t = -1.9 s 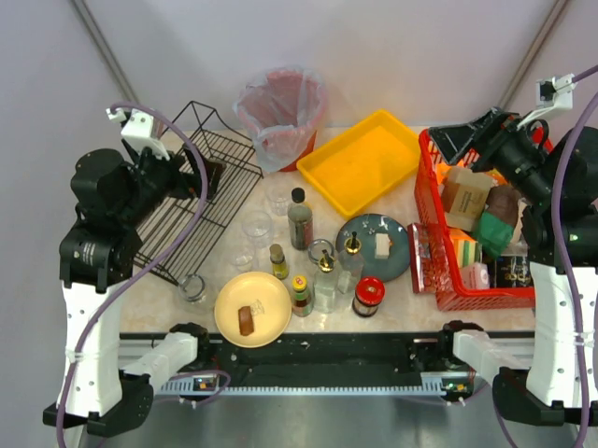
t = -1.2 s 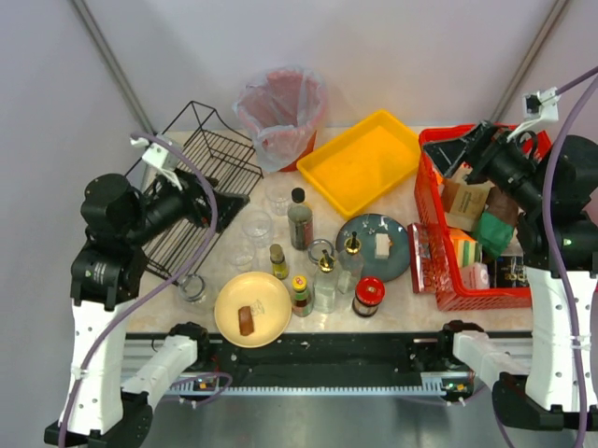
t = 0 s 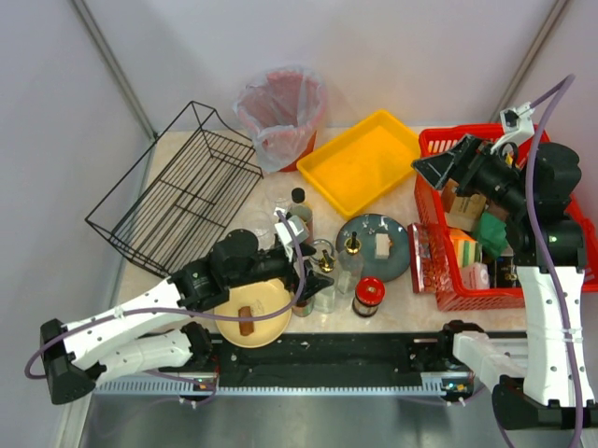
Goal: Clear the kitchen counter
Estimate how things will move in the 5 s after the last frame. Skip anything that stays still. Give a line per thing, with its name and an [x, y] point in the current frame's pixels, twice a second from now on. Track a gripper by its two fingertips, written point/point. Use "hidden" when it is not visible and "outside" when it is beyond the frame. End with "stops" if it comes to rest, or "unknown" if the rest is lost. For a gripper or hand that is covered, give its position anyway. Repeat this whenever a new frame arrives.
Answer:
clear glass bottle with gold spout: [324, 286] [324, 286] [324, 284] [325, 279] [303, 241] [233, 194] [176, 150] [167, 131] [168, 110] [173, 102] [181, 109]
robot's left gripper: [317, 252]/[333, 280] [326, 252]/[340, 274] [329, 255]/[336, 265] [331, 252]/[337, 263] [294, 207]/[305, 217] [212, 153]/[230, 155] [135, 93]/[155, 87] [124, 71]/[141, 64] [127, 57]/[142, 51] [139, 45]/[152, 40] [153, 61]/[165, 57]
robot's right gripper: [415, 161]/[440, 164] [414, 162]/[440, 166] [416, 162]/[442, 166] [418, 163]/[445, 167] [421, 162]/[449, 166] [423, 161]/[452, 166] [424, 162]/[453, 166] [424, 161]/[454, 165] [422, 159]/[451, 165] stops

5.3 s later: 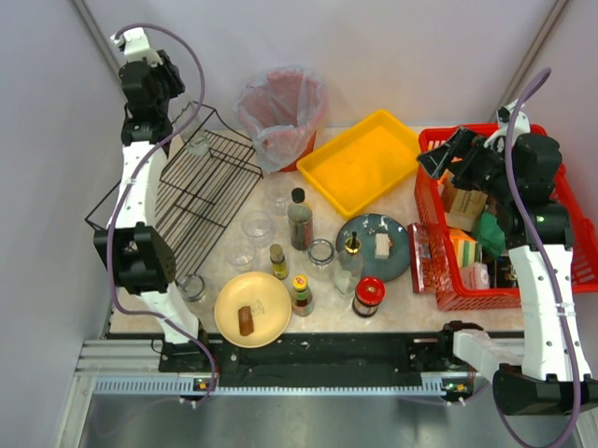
clear glass bottle with gold spout: [349, 269] [349, 269] [349, 269] [349, 269] [349, 269] [349, 269] [349, 269] [349, 270] [339, 255] [311, 229] [257, 191]
robot's left gripper: [161, 71]/[173, 67] [157, 75]/[188, 67] [136, 77]/[172, 66] [256, 135]/[280, 150] [325, 220]/[327, 252] [354, 241]/[361, 270] [359, 237]/[368, 262] [363, 237]/[368, 248] [357, 229]/[363, 239] [329, 185]/[339, 195] [250, 140]/[266, 142]
robot's right gripper: [420, 156]/[448, 164] [421, 155]/[450, 163] [423, 156]/[453, 163] [419, 159]/[449, 165] [415, 166]/[444, 169] [413, 169]/[441, 172] [413, 173]/[442, 175] stops

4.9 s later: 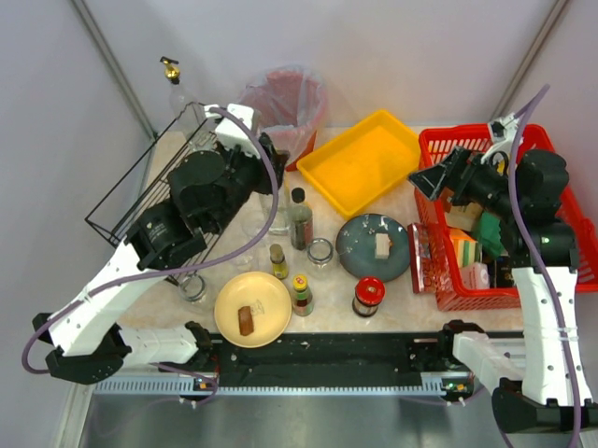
clear glass bottle with gold spout: [273, 200] [190, 153] hidden hidden [153, 137] [158, 149] stops
robot's left gripper: [269, 147]/[285, 151] [153, 107]/[171, 100] [92, 86]/[106, 74] [100, 86]/[112, 74] [117, 95]/[129, 85] [123, 110]/[135, 102] [111, 111]/[143, 90] [115, 98]/[157, 85] [241, 133]/[265, 153] [290, 176]/[311, 196] [290, 188]/[312, 201]

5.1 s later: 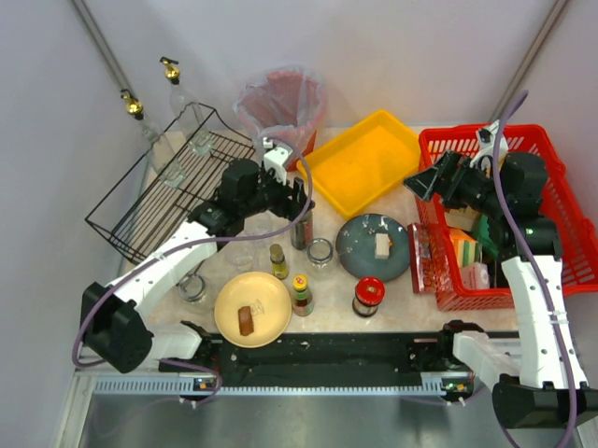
dark sauce bottle with black cap: [300, 221] [301, 223] [300, 225] [286, 202] [249, 176] [221, 169] hidden hidden [120, 177] [125, 187] [128, 188]
robot's left gripper: [294, 192]/[313, 203] [298, 194]/[306, 198] [297, 195]/[306, 200] [279, 162]/[290, 166] [235, 143]/[248, 144] [155, 125]/[171, 123] [82, 116]/[98, 109] [80, 123]/[94, 116] [86, 146]/[98, 138] [99, 159]/[110, 152] [80, 160]/[115, 136]
robot's right gripper: [406, 180]/[431, 184] [406, 179]/[432, 184] [407, 179]/[433, 184] [407, 181]/[433, 186] [407, 179]/[433, 184] [407, 180]/[432, 184] [405, 177]/[430, 183] [404, 174]/[428, 180] [403, 167]/[426, 175] stops

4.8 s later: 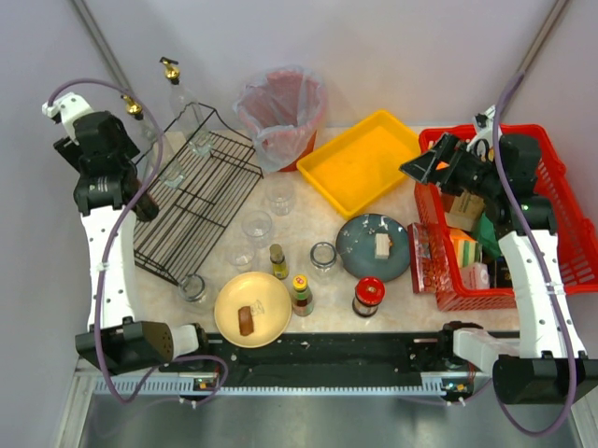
red sauce bottle with yellow cap: [301, 296] [301, 296] [301, 296] [301, 296] [301, 296] [301, 296] [300, 295] [299, 294] [292, 257] [244, 204] [172, 192]
robot's left gripper: [88, 162]/[114, 144] [81, 139]/[122, 119] [243, 154]/[264, 169] [280, 212]/[296, 232] [290, 258]/[305, 282] [299, 273]/[313, 294] [301, 278]/[310, 292] [298, 277]/[305, 286] [284, 233]/[293, 243] [233, 183]/[247, 187] [151, 177]/[166, 172]
robot's right gripper: [402, 166]/[425, 175] [402, 167]/[425, 174] [401, 172]/[423, 180] [400, 177]/[422, 184] [397, 179]/[418, 186] [396, 181]/[416, 189] stops

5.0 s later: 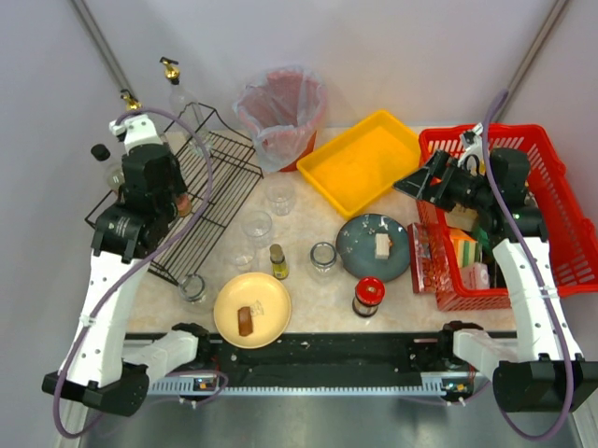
red sauce bottle with yellow cap: [174, 191] [148, 205] [147, 211] [150, 213] stops
robot's left gripper: [155, 176]/[169, 172] [128, 199]/[140, 192] [127, 200]/[139, 192] [129, 198]/[142, 191] [132, 201]/[145, 194] [119, 203]/[153, 184] [127, 173]/[166, 159] [247, 181]/[273, 194] [323, 230]/[340, 257] [364, 274]/[380, 305] [361, 274]/[379, 304]

